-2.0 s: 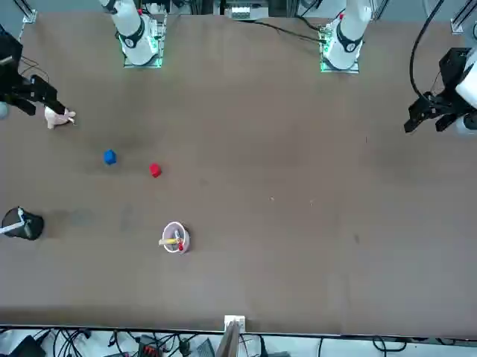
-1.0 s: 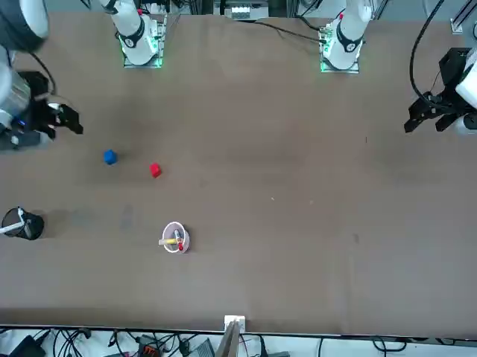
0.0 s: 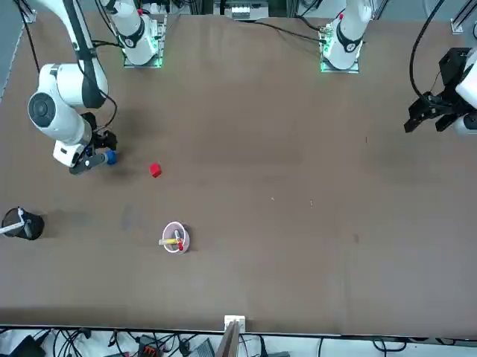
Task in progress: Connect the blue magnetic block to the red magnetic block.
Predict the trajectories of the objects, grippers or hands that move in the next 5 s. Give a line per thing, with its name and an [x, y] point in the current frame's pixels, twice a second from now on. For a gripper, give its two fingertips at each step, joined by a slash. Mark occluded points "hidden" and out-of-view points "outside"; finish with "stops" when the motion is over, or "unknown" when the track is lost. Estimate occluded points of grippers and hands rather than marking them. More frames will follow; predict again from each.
blue magnetic block: [110, 157] [110, 157] [110, 157] [110, 158] [106, 165] [110, 174] [114, 179] stops
left gripper: [115, 148]/[95, 156] [117, 152]/[100, 161] [119, 152]/[103, 161] [117, 155]/[105, 160] [113, 162]/[100, 166] [117, 172]/[103, 174] [121, 177]/[108, 180] [122, 177]/[104, 180] [132, 172]/[109, 178] [149, 165]/[128, 176] [160, 160]/[143, 174]

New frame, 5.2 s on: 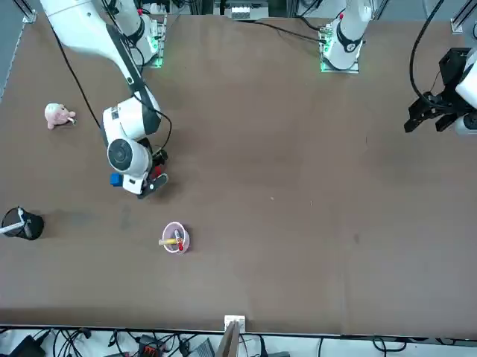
red magnetic block: [155, 170] [157, 171] [154, 172] [150, 173] [139, 175] [133, 178] [127, 178] stops
left gripper: [166, 158]/[151, 173] [165, 162]/[152, 175] [160, 167]/[149, 175] [149, 168]/[145, 179] [139, 168]/[139, 184] [134, 171]/[136, 187] [129, 171]/[130, 186] [128, 171]/[128, 186] [127, 170]/[127, 189] [121, 165]/[121, 190] [97, 158]/[107, 181]

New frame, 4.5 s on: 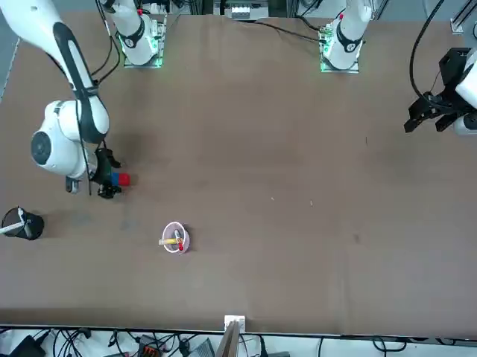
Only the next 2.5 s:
left gripper: [121, 165]/[121, 190] [97, 158]/[107, 181] [78, 152]/[90, 169] [70, 148]/[60, 153] [69, 139]/[39, 140] [70, 130]/[39, 131]

